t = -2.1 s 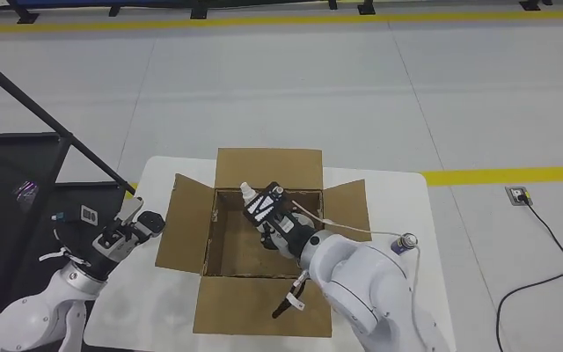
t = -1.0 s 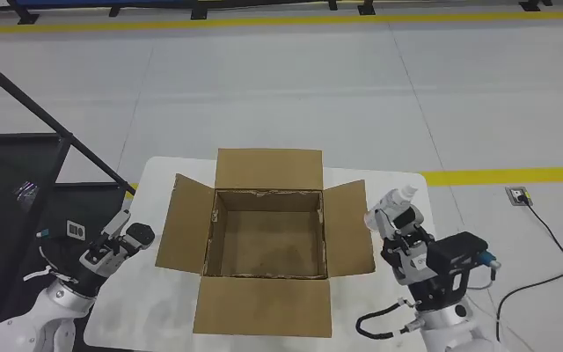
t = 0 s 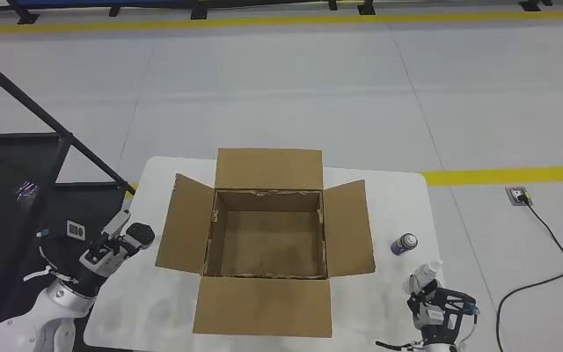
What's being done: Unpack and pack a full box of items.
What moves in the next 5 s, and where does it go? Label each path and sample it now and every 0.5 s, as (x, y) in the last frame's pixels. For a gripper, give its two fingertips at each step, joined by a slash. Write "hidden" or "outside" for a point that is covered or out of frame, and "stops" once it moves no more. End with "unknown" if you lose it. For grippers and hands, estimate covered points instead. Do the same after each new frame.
clear bottle with white cap: (422, 276) (424, 275) (420, 269) (414, 271) stops
robot's left gripper: (148, 228)/(123, 212) (148, 228)/(123, 212) (148, 228)/(123, 212) (148, 228)/(123, 212) (148, 228)/(123, 212) (148, 228)/(123, 212) (148, 228)/(123, 212) (148, 228)/(124, 212) (143, 233)/(118, 218) (136, 236)/(108, 221) (134, 237)/(105, 223)
robot's right gripper: (415, 276)/(423, 278) (417, 274)/(425, 276) (413, 267)/(421, 269) (409, 269)/(417, 271) (401, 266)/(418, 272) (393, 269)/(427, 280) (409, 288)/(439, 292) (393, 295)/(429, 292) (333, 291)/(363, 274) (304, 279)/(343, 264) (290, 276)/(328, 260)

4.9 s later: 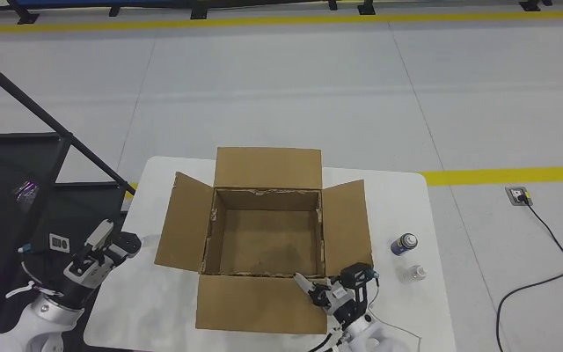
clear bottle with white cap: (411, 274) (411, 274) (411, 274) (412, 273) (419, 270) (383, 243) (300, 219) (256, 210) hidden hidden hidden
robot's left gripper: (134, 236)/(106, 222) (135, 239)/(106, 225) (145, 237)/(119, 223) (146, 237)/(121, 222) (141, 237)/(115, 222) (128, 242)/(96, 229) (120, 254)/(83, 244) (130, 255)/(96, 244) (141, 249)/(112, 237) (135, 250)/(106, 237) (140, 247)/(113, 234)
robot's right gripper: (293, 277)/(331, 261) (287, 277)/(326, 259) (370, 279)/(427, 281) (394, 264)/(446, 278) (408, 262)/(423, 265) (423, 231)/(438, 233) (268, 210)/(280, 205) (246, 200)/(256, 197) (245, 201)/(255, 198) (241, 208)/(250, 204) (227, 224)/(263, 206)

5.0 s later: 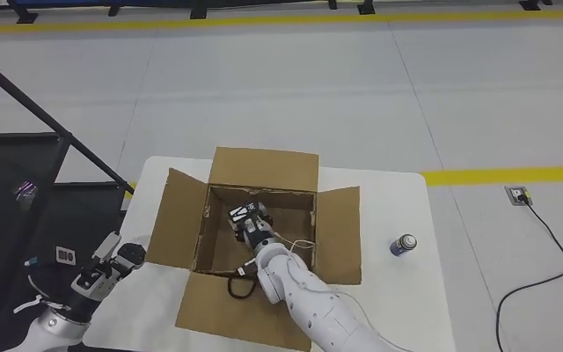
blue spray can: (403, 245) (404, 246) (404, 246) hidden hidden hidden hidden hidden (399, 223) (339, 198) (271, 208)
robot's left gripper: (140, 247)/(113, 234) (141, 250)/(115, 237) (141, 250)/(114, 238) (145, 248)/(118, 235) (155, 244)/(133, 231) (152, 239)/(129, 224) (143, 239)/(118, 224) (145, 241)/(120, 226) (142, 243)/(116, 229) (139, 246)/(110, 232) (135, 246)/(105, 232)
robot's right gripper: (227, 224)/(263, 206) (217, 222)/(261, 199) (203, 216)/(251, 189) (198, 222)/(254, 190) (309, 219)/(382, 209) (371, 228)/(434, 229) (380, 234)/(433, 240) (383, 237)/(422, 244) (407, 216)/(420, 219) (303, 192)/(318, 187) (261, 219)/(271, 213)

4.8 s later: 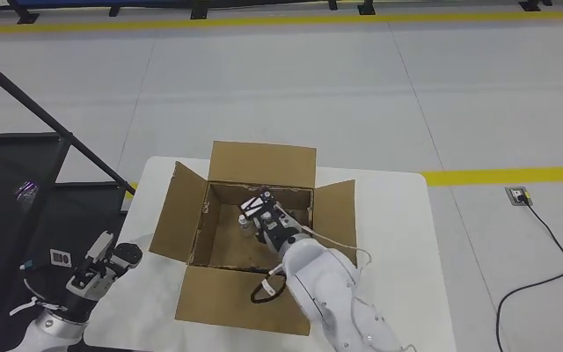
blue spray can: (271, 208) hidden hidden hidden (273, 226) (272, 226) (268, 226) hidden hidden (267, 227) (267, 227)
robot's left gripper: (135, 247)/(105, 234) (138, 244)/(110, 230) (143, 243)/(118, 229) (161, 241)/(146, 225) (192, 247)/(191, 232) (199, 251)/(205, 235) (202, 252)/(209, 235) (200, 251)/(207, 232) (193, 246)/(197, 227) (158, 271)/(162, 252) (170, 313)/(183, 301)
robot's right gripper: (257, 215)/(269, 207) (264, 222)/(275, 217) (251, 228)/(284, 210) (240, 217)/(296, 194) (318, 226)/(373, 213) (311, 232)/(352, 221) (257, 250)/(292, 214) (238, 241)/(275, 217) (237, 241)/(274, 211) (244, 226)/(282, 200) (282, 180)/(319, 172)

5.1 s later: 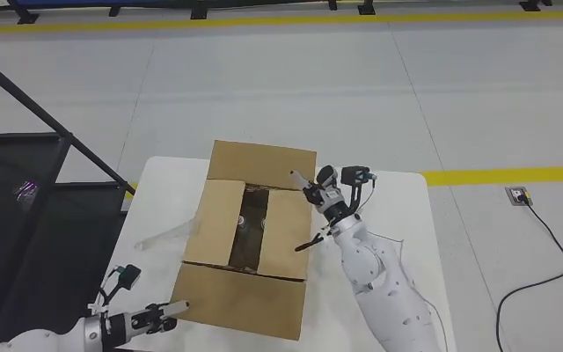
robot's left gripper: (174, 314)/(186, 304) (182, 304)/(177, 295) (192, 285)/(182, 273) (202, 260)/(190, 244) (216, 251)/(213, 232) (220, 245)/(220, 225) (228, 239)/(233, 218) (232, 236)/(239, 215) (228, 232)/(230, 211) (203, 225)/(197, 202) (184, 232)/(167, 206)
robot's right gripper: (290, 174)/(324, 169) (304, 162)/(324, 169) (314, 168)/(312, 168) (311, 183)/(301, 171) (302, 189)/(303, 179) (299, 180)/(296, 182) (299, 185)/(294, 201) (293, 194)/(291, 214) (290, 198)/(291, 219) stops

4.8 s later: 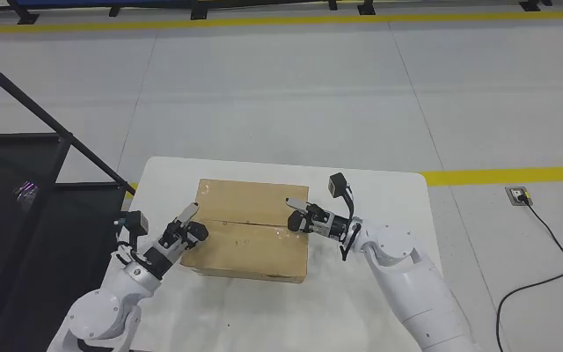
strip of clear tape: (164, 236) (164, 236) (165, 229) (167, 219) (170, 212) (178, 209) (184, 210) (192, 215) (197, 216) (206, 215) (216, 216)
robot's left gripper: (202, 227)/(195, 203) (173, 247)/(146, 220) (185, 243)/(163, 214) (171, 219)/(141, 198) (163, 208)/(136, 186) (175, 203)/(157, 182) (196, 205)/(192, 186) (213, 210)/(219, 193) (220, 212)/(234, 196) (227, 210)/(246, 192) (234, 209)/(254, 192)

